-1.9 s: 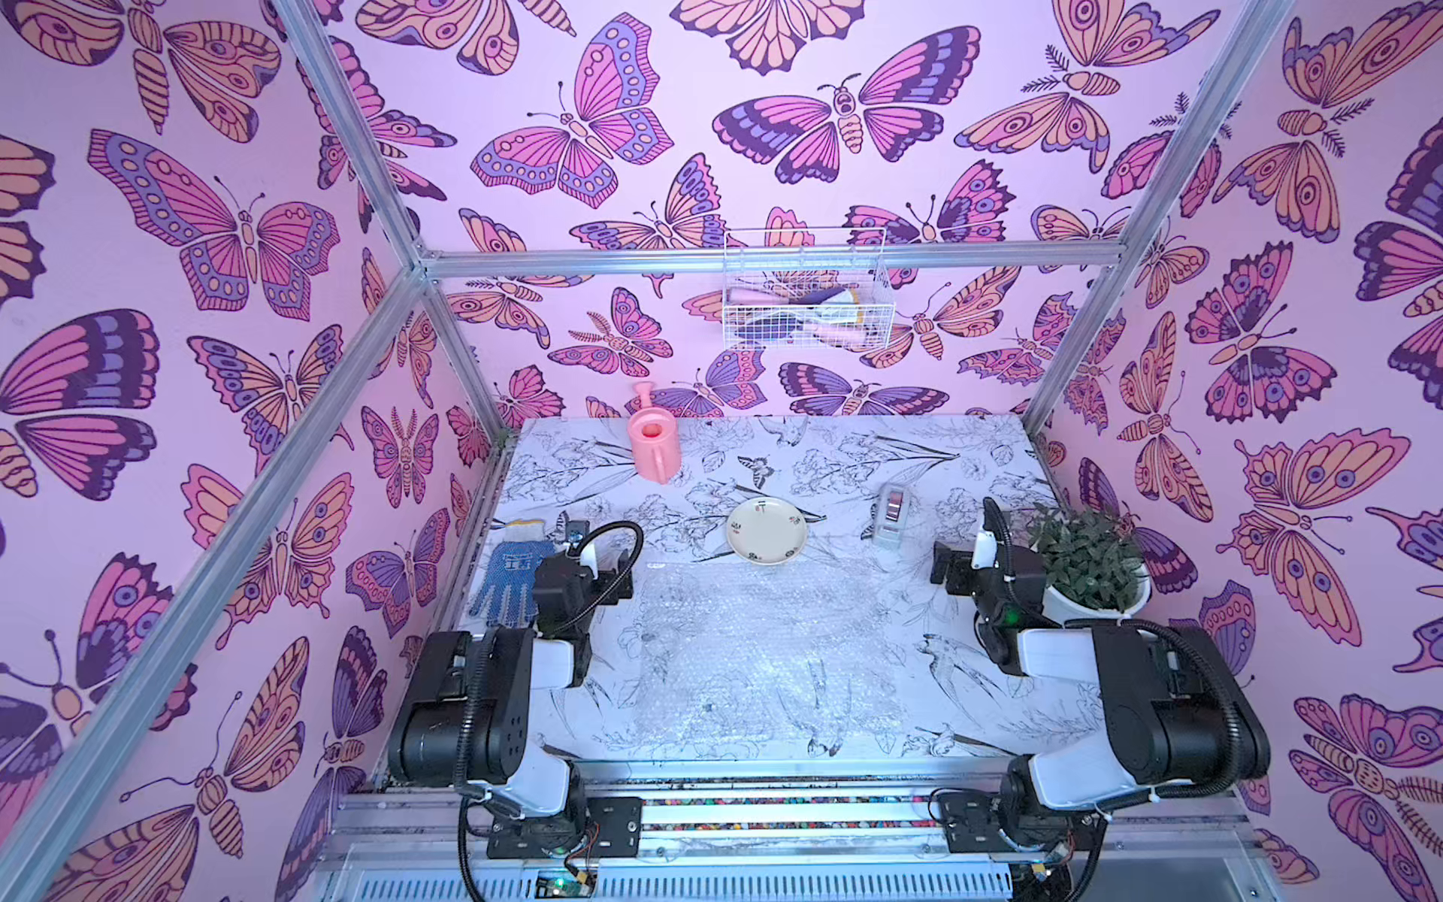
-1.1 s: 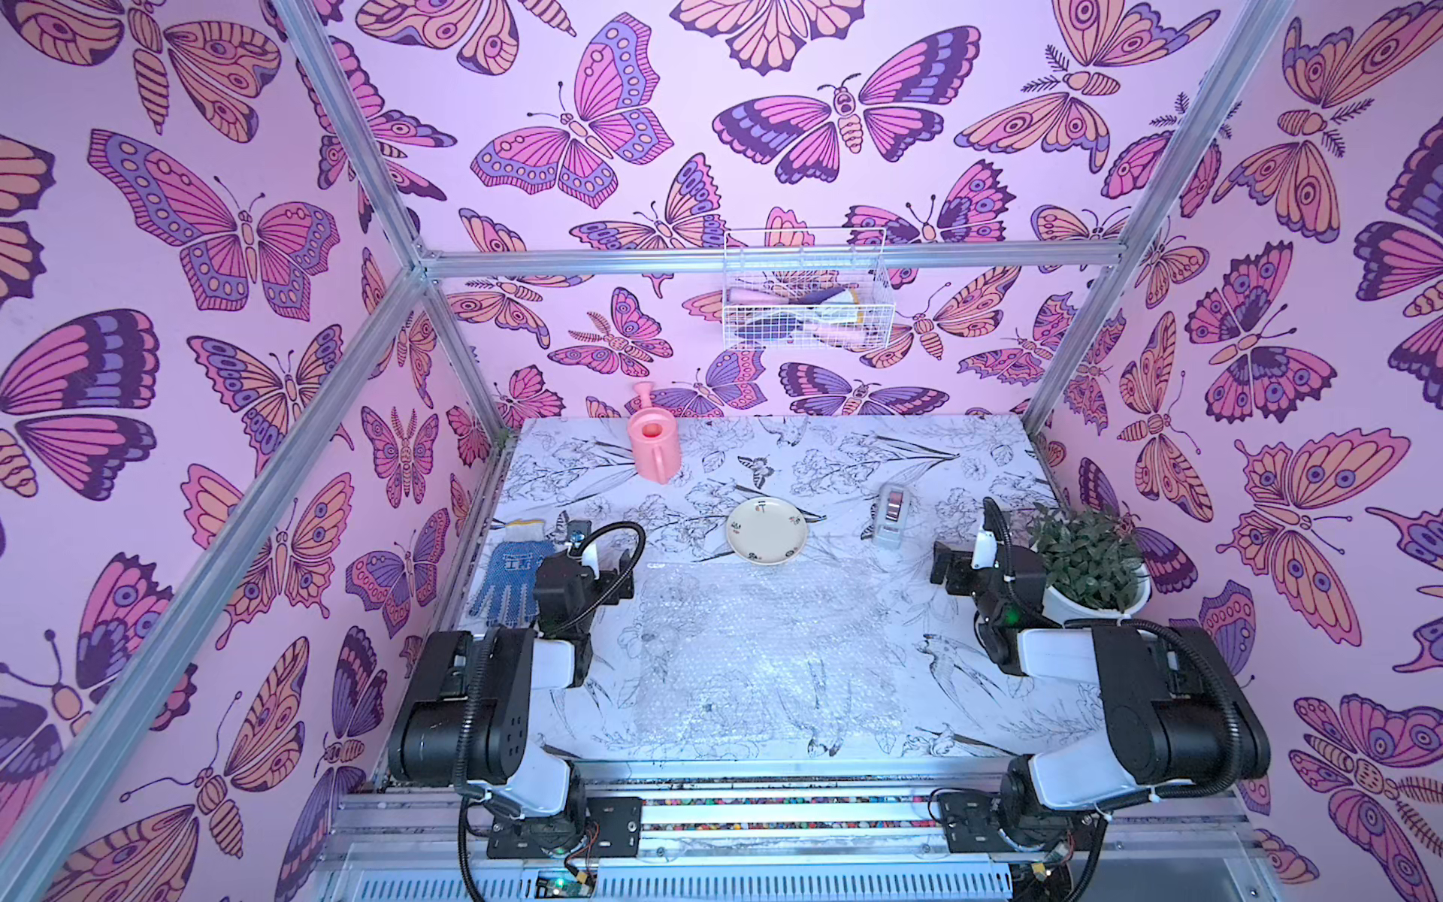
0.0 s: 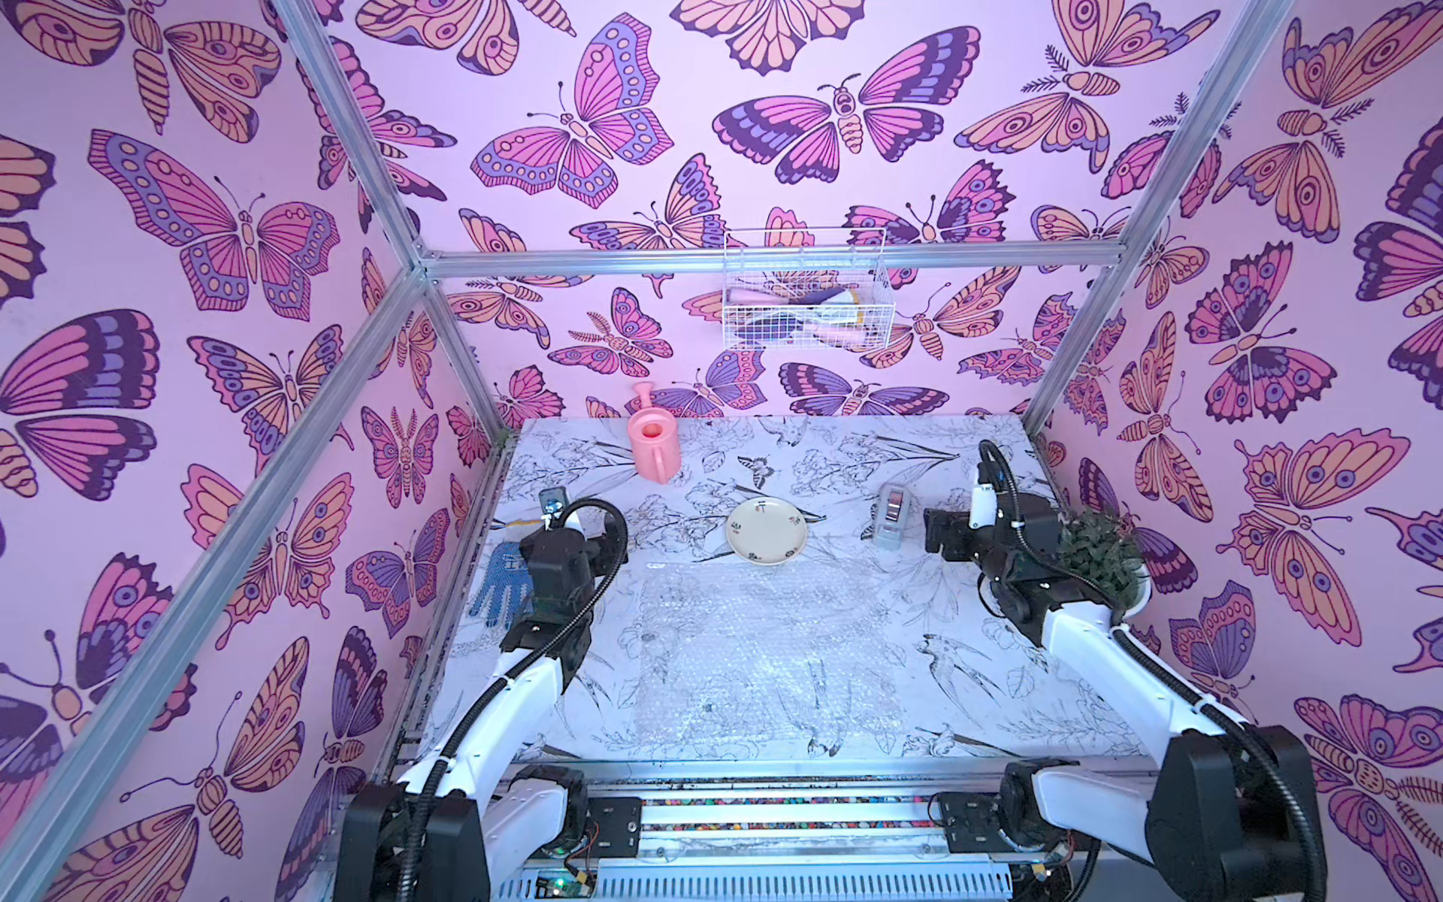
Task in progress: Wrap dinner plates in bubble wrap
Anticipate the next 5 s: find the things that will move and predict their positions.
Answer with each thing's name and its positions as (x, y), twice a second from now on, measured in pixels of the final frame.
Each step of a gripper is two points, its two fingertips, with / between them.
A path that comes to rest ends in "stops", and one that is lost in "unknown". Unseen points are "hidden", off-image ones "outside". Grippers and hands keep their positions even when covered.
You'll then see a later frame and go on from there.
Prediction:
cream dinner plate: (767, 530) (767, 530) (767, 530) (767, 530) (767, 530) (765, 530) (766, 525) (769, 566) (769, 627) (764, 636) (763, 638)
robot's left gripper: (548, 527)/(607, 515) (615, 549)/(664, 540) (639, 604)/(683, 589) (639, 617)/(682, 602) stops
robot's right gripper: (926, 512)/(978, 511) (880, 518)/(916, 523) (831, 519)/(851, 528) (806, 516)/(817, 523) (798, 523)/(806, 529) (794, 525)/(798, 528) (795, 525)/(796, 526) (811, 536)/(812, 537) (809, 630)/(811, 631) (798, 631)/(799, 631) (791, 633)/(800, 635)

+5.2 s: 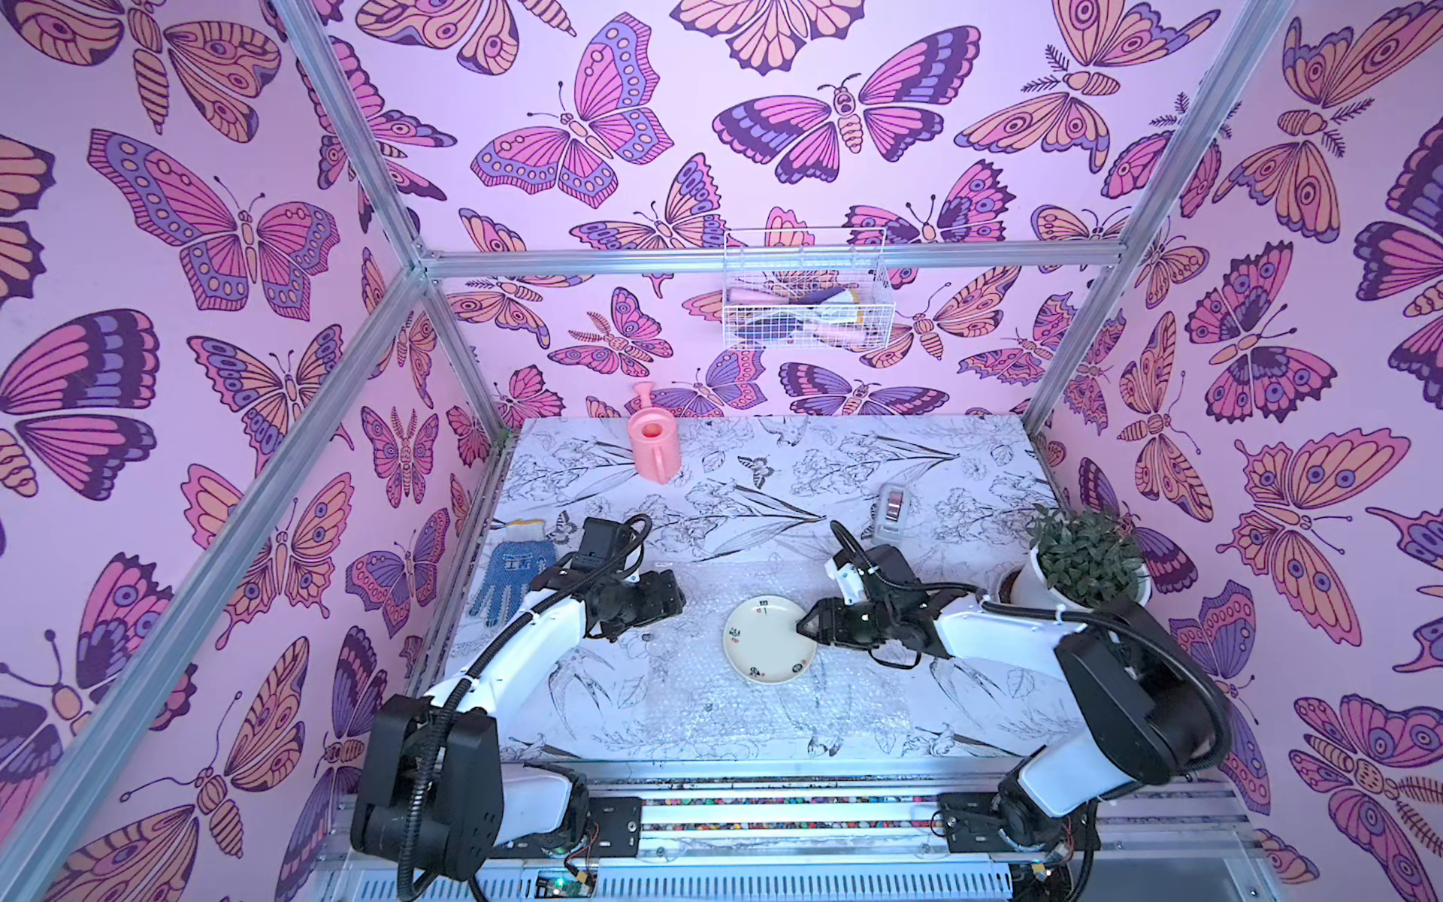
clear bubble wrap sheet: (767, 652) (767, 652) (767, 652) (767, 652) (767, 651) (769, 643) (769, 634) (769, 627) (770, 620) stops
robot's left gripper: (640, 616)/(683, 599) (655, 606)/(696, 591) (659, 606)/(700, 591) (655, 604)/(696, 588) (659, 605)/(700, 590) (679, 599)/(717, 589) (678, 606)/(715, 598) (635, 610)/(671, 598) (671, 631)/(704, 630) (725, 666)/(730, 665) (750, 656)/(751, 656)
robot's right gripper: (798, 629)/(819, 633) (795, 655)/(814, 636) (791, 750)/(791, 715) (783, 743)/(782, 728) (784, 730)/(784, 730) (779, 706)/(779, 706) (775, 686)/(775, 686) (772, 667)/(772, 667) (768, 653)/(768, 653) stops

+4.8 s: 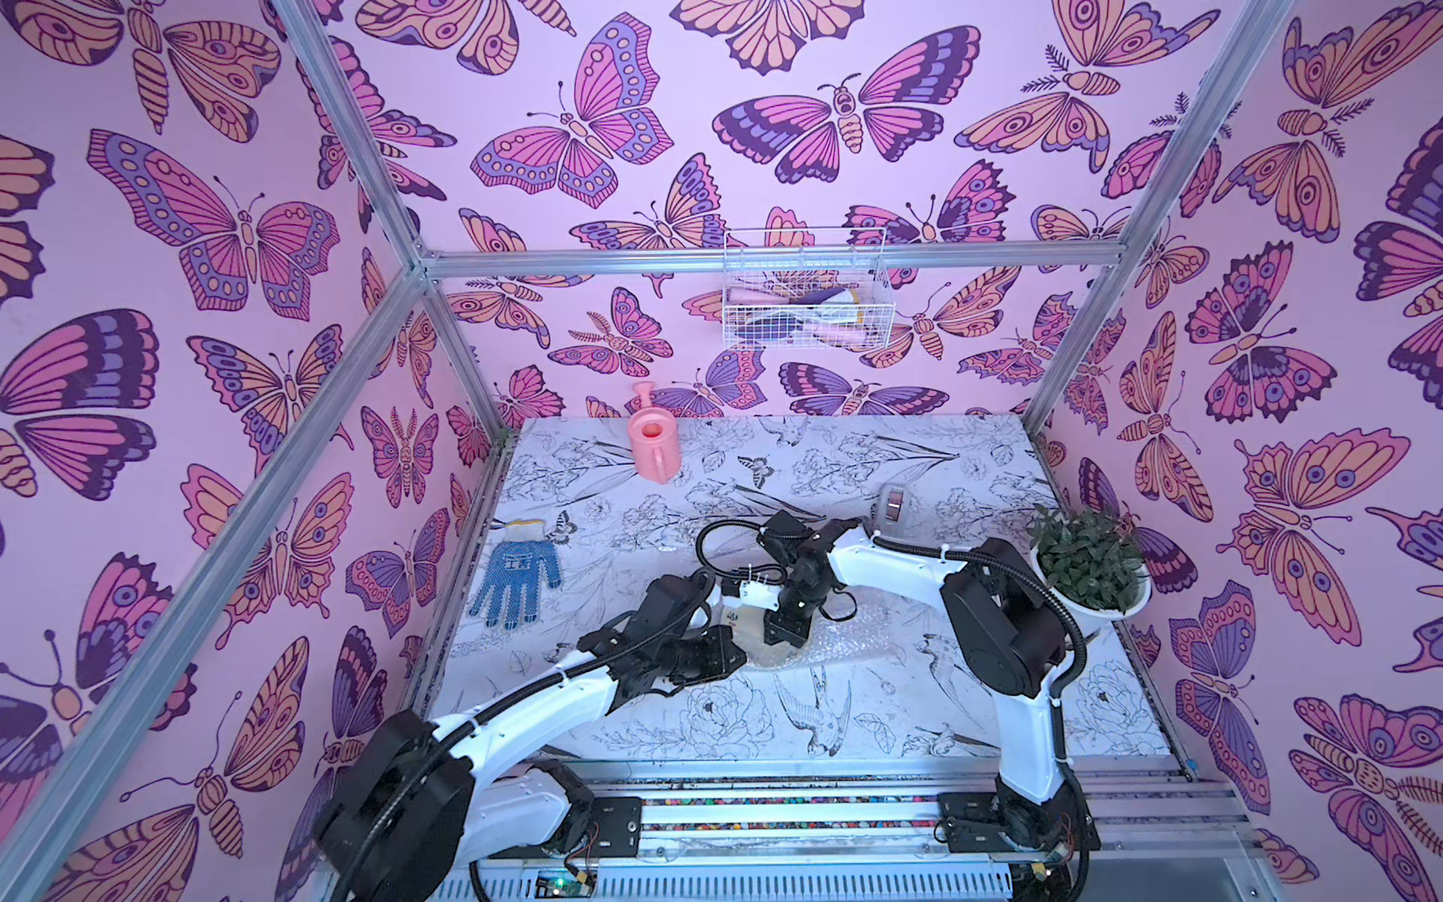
robot's left gripper: (744, 658)/(745, 657) (751, 648)/(752, 648) (749, 646)/(750, 645) (751, 646)/(752, 645) (750, 646)/(751, 645) (750, 646)/(751, 646) (751, 645)/(751, 645) (751, 644)/(752, 644) (750, 646)/(751, 645) (781, 633)/(781, 633) (783, 654)/(784, 654)
robot's right gripper: (766, 642)/(766, 642) (769, 640)/(769, 640) (767, 642)/(769, 638) (824, 586)/(844, 582) (874, 644)/(903, 661) (870, 642)/(884, 653) (869, 619)/(869, 619) (877, 616)/(877, 616) (883, 635)/(883, 635) stops

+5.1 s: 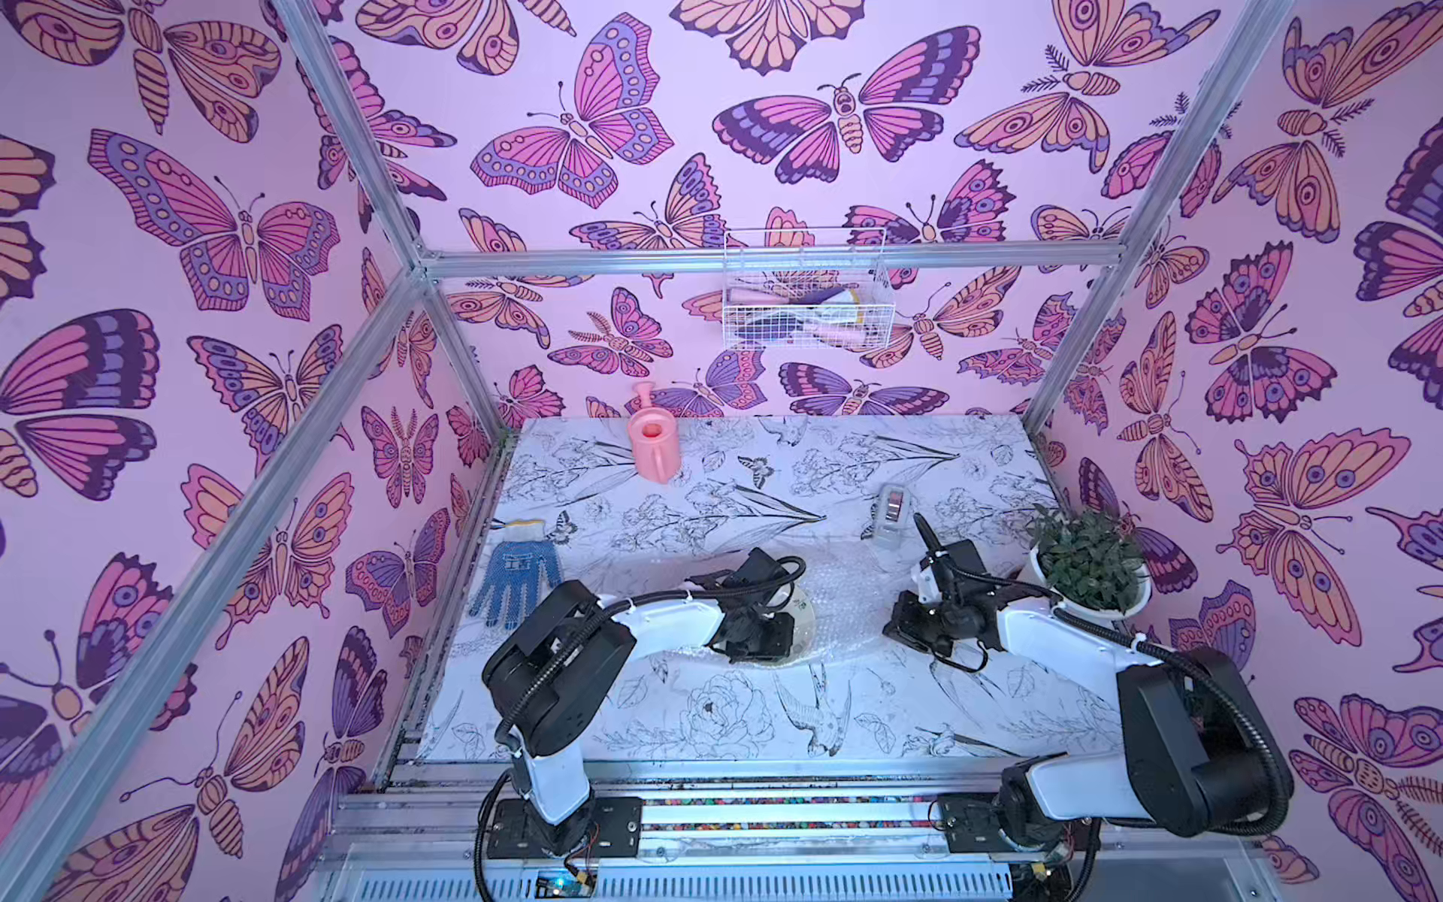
clear bubble wrap sheet: (771, 604) (765, 603) (748, 606) (735, 612) stops
robot's left gripper: (784, 653)/(785, 653) (784, 651)/(785, 651) (784, 649)/(785, 649) (782, 649)/(783, 649) (756, 646)/(757, 646) (745, 637)/(746, 636) (750, 634)/(751, 634) (745, 632)/(746, 632) (759, 601)/(760, 601) stops
robot's right gripper: (885, 631)/(885, 631) (872, 610)/(872, 610) (809, 571)/(809, 571) (779, 588)/(779, 588) (782, 612)/(782, 612) (783, 611)/(783, 611) (757, 613)/(757, 613) (750, 627)/(750, 627) (750, 628)/(750, 628) (748, 626)/(756, 631) (818, 547)/(832, 560)

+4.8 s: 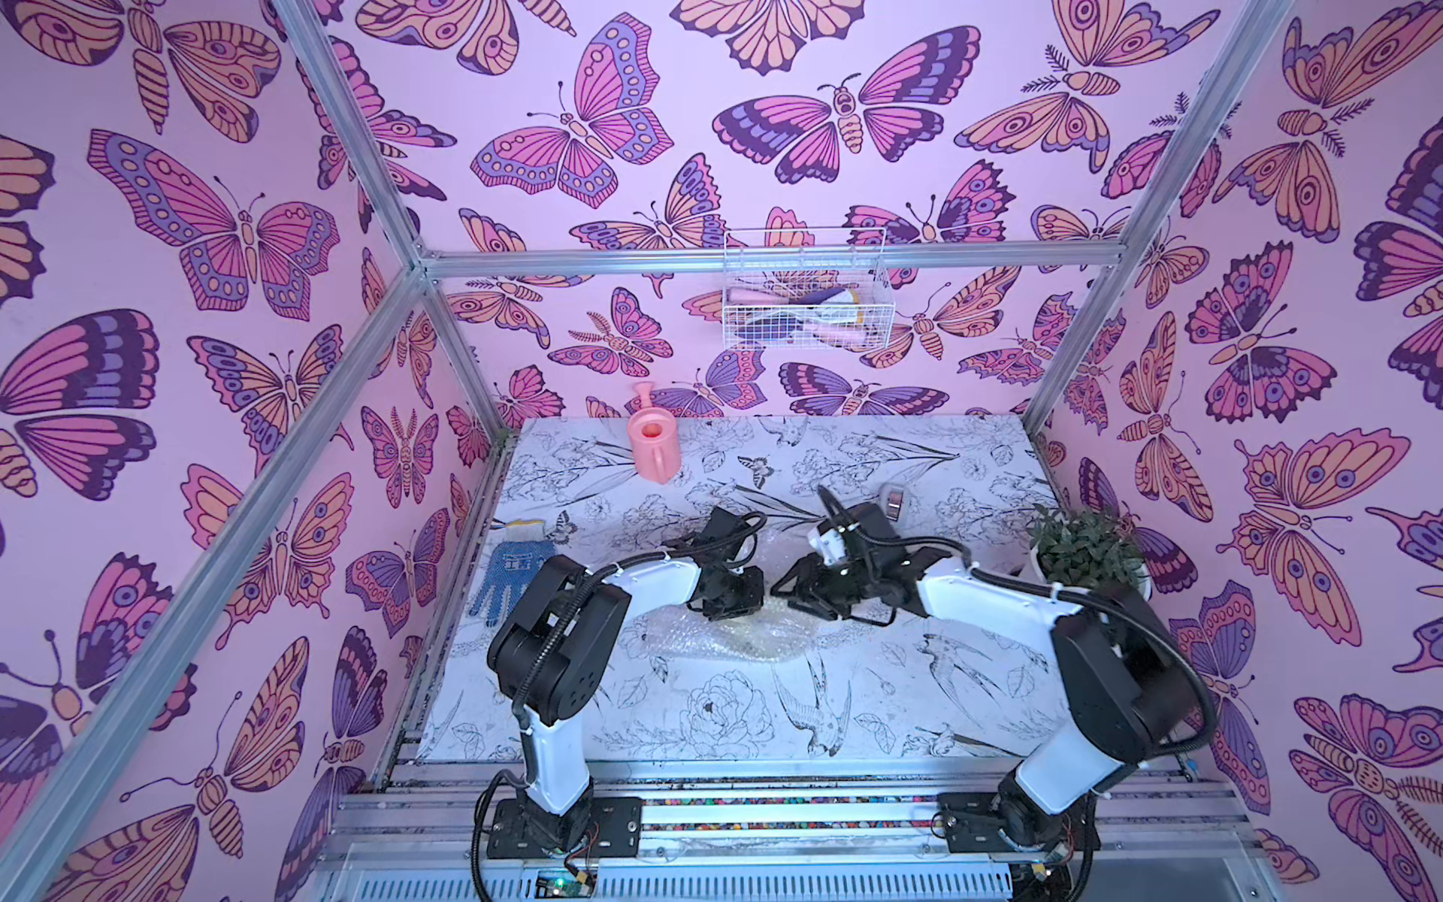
robot's left gripper: (758, 608)/(759, 608) (759, 609)/(760, 609) (759, 610)/(760, 609) (759, 610)/(760, 610) (760, 610)/(761, 610) (760, 611)/(761, 610) (734, 599)/(735, 599) (751, 628)/(758, 627) (750, 629)/(753, 628) (752, 628)/(754, 627) (722, 605)/(729, 603)
robot's right gripper: (772, 591)/(788, 602) (815, 539)/(830, 550) (798, 537)/(812, 547) (803, 545)/(803, 545) (780, 565)/(780, 566) (769, 618)/(769, 618) (768, 619)/(768, 619) (768, 619)/(768, 619) (762, 609)/(773, 613) (756, 608)/(757, 608) (758, 616)/(758, 616)

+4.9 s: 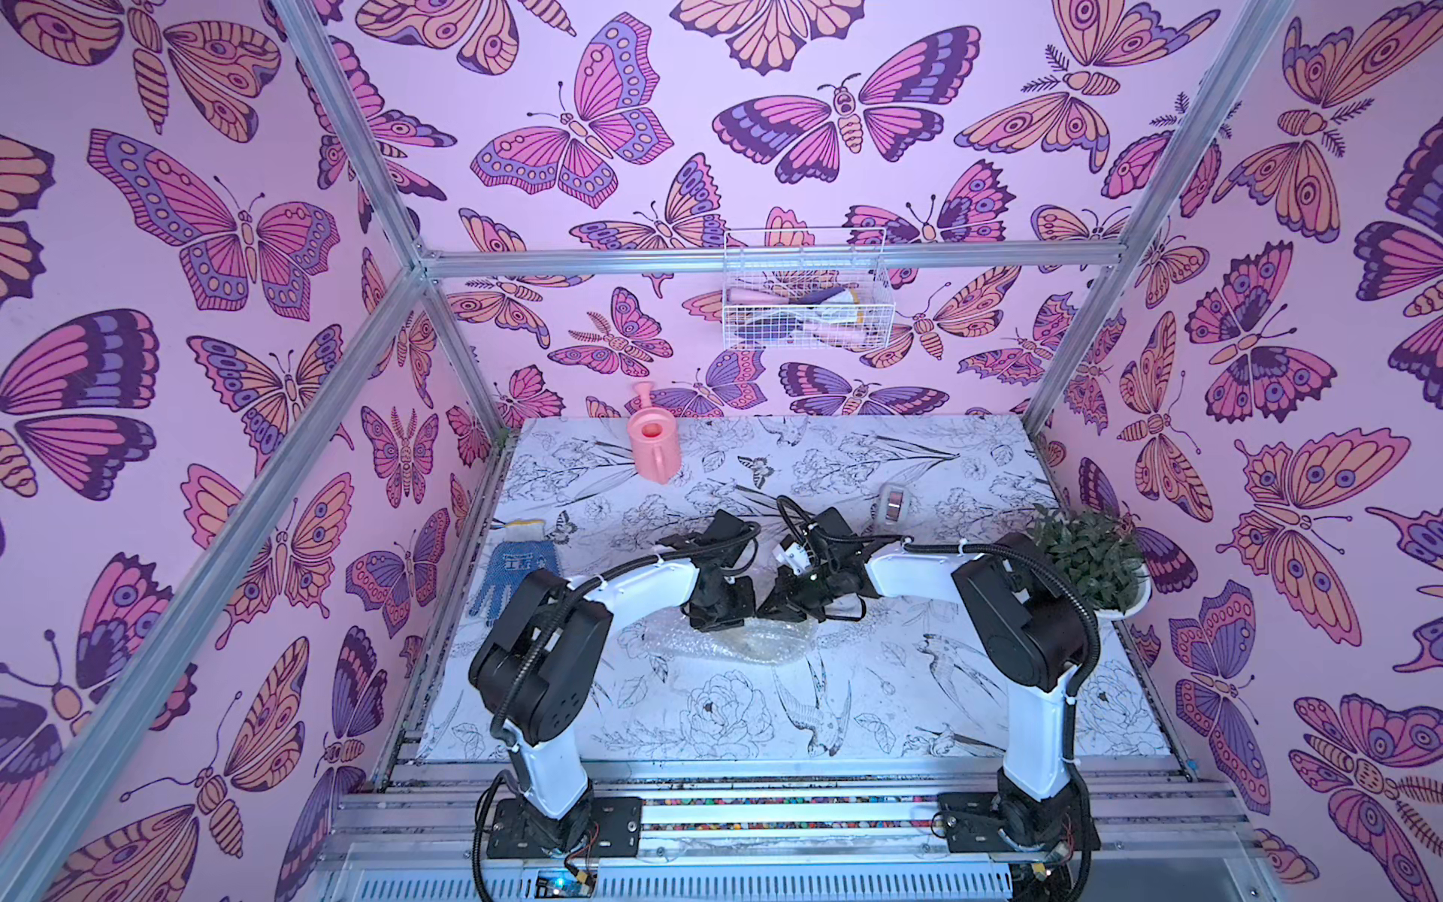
robot's left gripper: (739, 621)/(743, 620) (652, 556)/(675, 548) (665, 549)/(681, 541) (686, 547)/(687, 547) (776, 584)/(776, 584) (772, 596)/(772, 596) (768, 599)/(768, 599) (766, 602)/(766, 601) (794, 610)/(795, 610) (794, 631)/(795, 631) (797, 636)/(798, 636)
robot's right gripper: (758, 616)/(758, 616) (758, 616)/(758, 616) (758, 616)/(758, 616) (758, 616)/(758, 616) (757, 616)/(757, 616) (759, 616)/(759, 616) (772, 604)/(780, 609) (785, 612)/(785, 612) (784, 613)/(784, 613) (788, 611)/(791, 612) (779, 597)/(780, 598)

